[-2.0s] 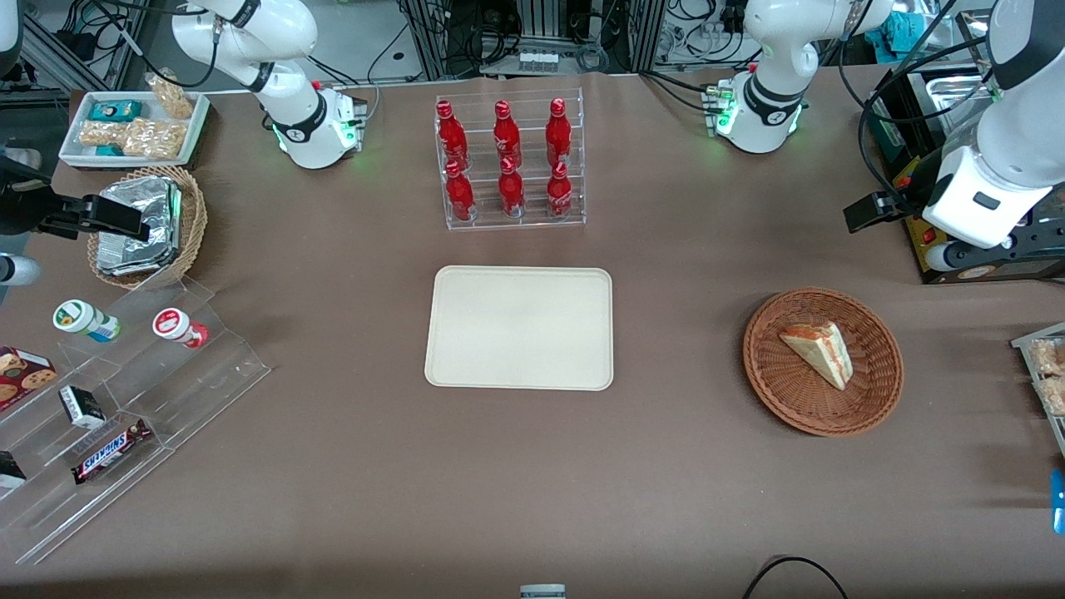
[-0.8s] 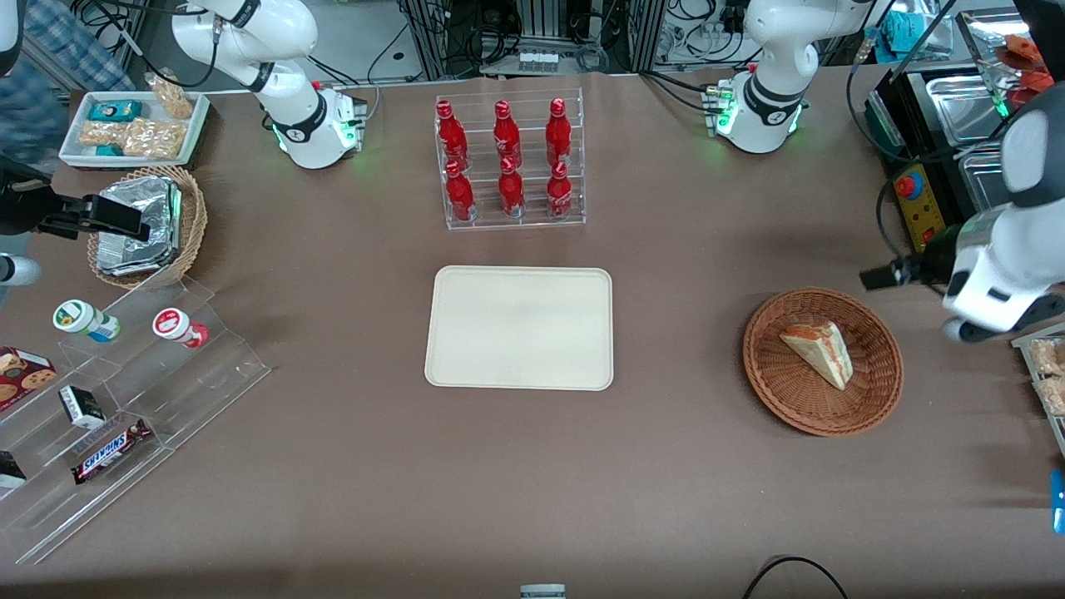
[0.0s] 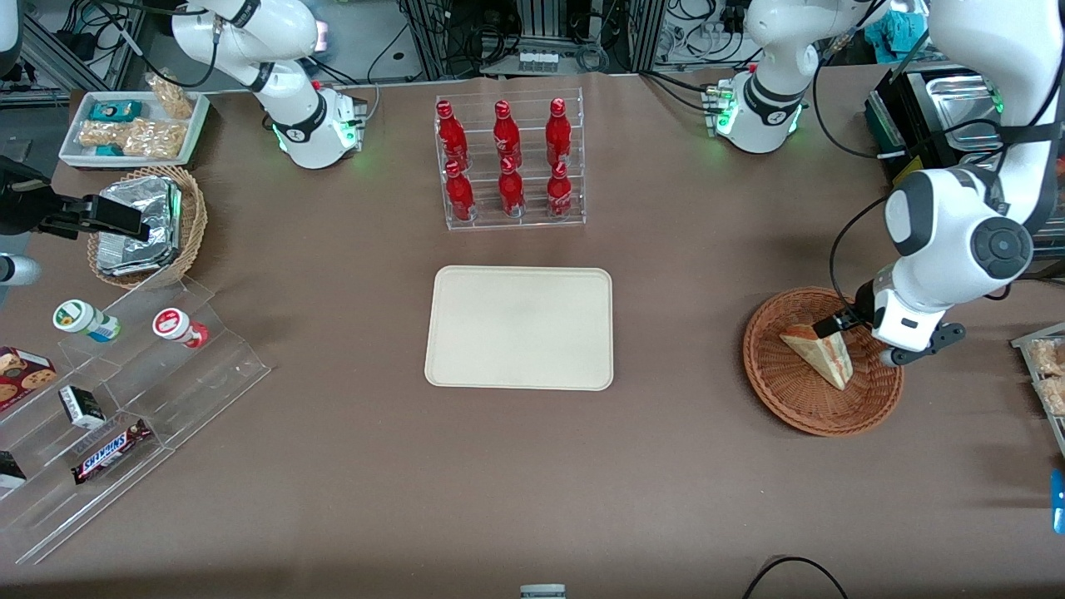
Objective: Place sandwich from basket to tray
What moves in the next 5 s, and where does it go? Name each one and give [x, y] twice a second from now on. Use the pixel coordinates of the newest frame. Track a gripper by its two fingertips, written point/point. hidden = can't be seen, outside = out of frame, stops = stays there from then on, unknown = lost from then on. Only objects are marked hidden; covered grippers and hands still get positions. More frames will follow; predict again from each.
triangular sandwich: [820, 353] [820, 353] [820, 353] [820, 353] [820, 353] [820, 353] [820, 353] [820, 357] [784, 347] [682, 320] [604, 315]
gripper: [820, 332]/[861, 313] [820, 341]/[854, 315] [816, 348]/[846, 319] [821, 354]/[851, 325] [825, 354]/[855, 323] [806, 352]/[836, 322] [805, 346]/[825, 327] [812, 343]/[820, 335] [783, 334]/[791, 329] [667, 286]/[674, 284] [586, 274]/[593, 272]

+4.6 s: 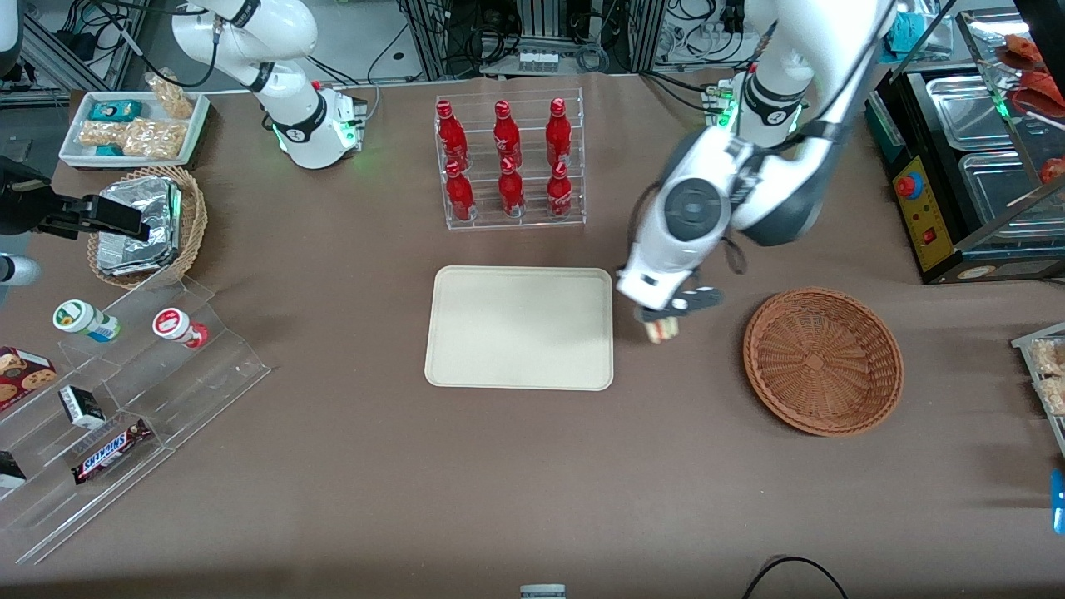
triangular sandwich: [661, 314] [591, 316] [542, 317] [527, 318] stops
gripper: [646, 279]/[653, 277] [577, 278]/[584, 277] [530, 290]/[539, 289] [526, 291]/[533, 291] [517, 292]/[524, 293] [508, 294]/[536, 295] [503, 296]/[547, 298] [584, 311]/[637, 302] [774, 297]/[832, 273] [877, 256]/[936, 232] [880, 243]/[939, 220]

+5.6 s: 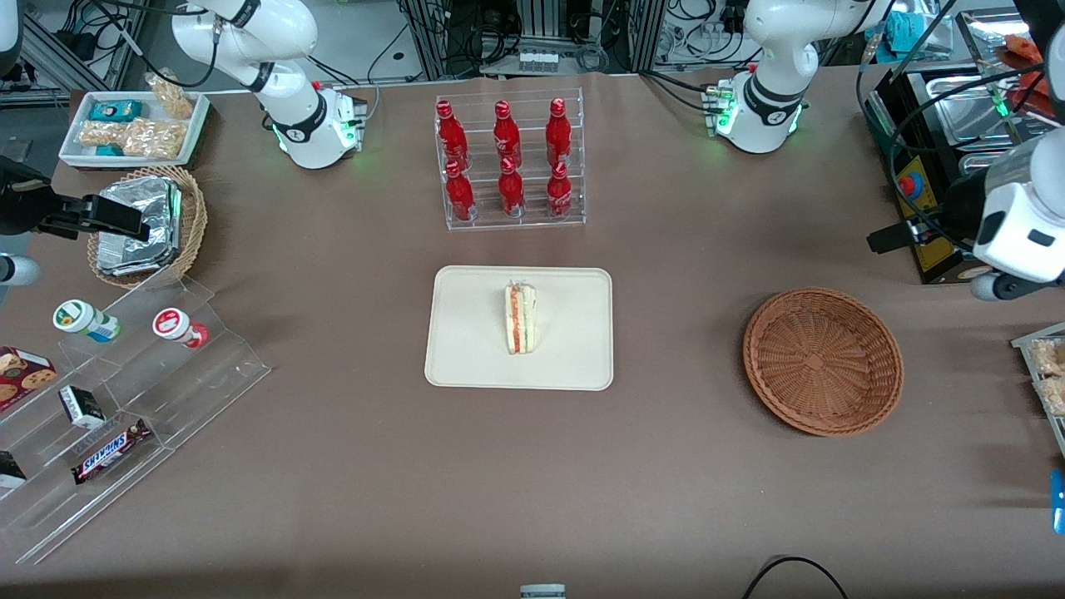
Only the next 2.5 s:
gripper: [874, 243]/[934, 220] [852, 244]/[911, 223] [851, 244]/[912, 225] [849, 243]/[911, 228] [849, 245]/[912, 231] [848, 250]/[914, 239]

